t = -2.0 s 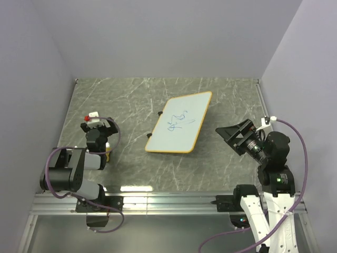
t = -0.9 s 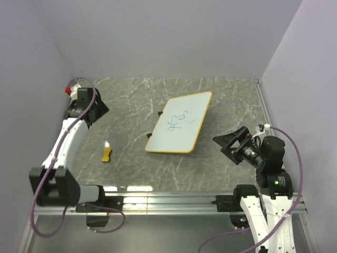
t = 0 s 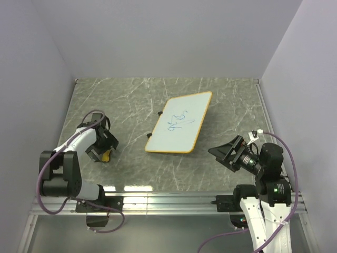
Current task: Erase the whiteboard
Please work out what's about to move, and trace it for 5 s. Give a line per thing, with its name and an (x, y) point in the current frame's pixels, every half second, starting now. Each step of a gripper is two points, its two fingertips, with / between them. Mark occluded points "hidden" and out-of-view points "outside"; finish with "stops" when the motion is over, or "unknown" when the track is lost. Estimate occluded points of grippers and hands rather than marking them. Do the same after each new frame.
yellow bone-shaped eraser: (106, 154) (112, 147) (117, 134) (113, 136) (111, 137) (122, 123) (159, 106) (182, 115) (187, 122) (191, 119) (188, 118)
robot's left gripper: (100, 161)/(114, 149) (109, 153)/(123, 142) (118, 138)/(130, 129) (109, 145)/(120, 136) (110, 142)/(116, 137) (120, 133)/(120, 133) (164, 105)/(165, 105) (186, 125)/(186, 125) (186, 126)/(186, 126) (190, 124)/(191, 124) (187, 123)/(187, 123)
robot's right gripper: (210, 149)/(216, 157) (210, 151)/(217, 159) (211, 150)/(218, 159) (210, 151)/(216, 160) (210, 150)/(216, 159) (209, 150)/(216, 159) (210, 140)/(216, 151) (212, 114)/(219, 127) (200, 104)/(209, 115) (195, 107)/(195, 107) (196, 108)/(196, 108)

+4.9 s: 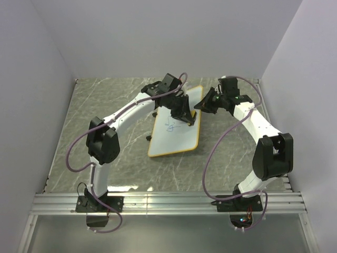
yellow bone-shaped eraser: (192, 118) (167, 122) (184, 124) (177, 136) (160, 132) (178, 121) (163, 121) (174, 113) (176, 111) (162, 110) (180, 114)
robot's left gripper: (191, 123)/(192, 123) (168, 126)/(169, 126) (184, 129)/(185, 130) (177, 141)/(177, 141) (161, 136)/(162, 136) (179, 125)/(180, 125) (165, 124)/(166, 123) (175, 117)/(175, 117) (180, 115)/(181, 115) (162, 114)/(163, 114) (183, 117)/(183, 117)

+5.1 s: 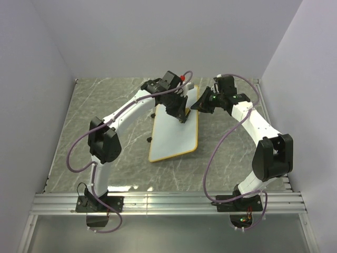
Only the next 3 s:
yellow bone-shaped eraser: (185, 115) (184, 122) (175, 110) (127, 107) (118, 126) (118, 134) (118, 135)
robot's left gripper: (184, 120)/(184, 120) (182, 127)/(183, 127) (174, 114)/(175, 114) (128, 110)/(128, 110) (119, 131)/(120, 131) (113, 137)/(124, 133) (114, 130)/(126, 126)
robot's right gripper: (192, 108)/(192, 108) (191, 109)/(191, 109) (188, 110)/(189, 110) (187, 108)/(190, 111) (189, 101)/(198, 108) (207, 99)/(215, 106) (213, 107)/(222, 114)

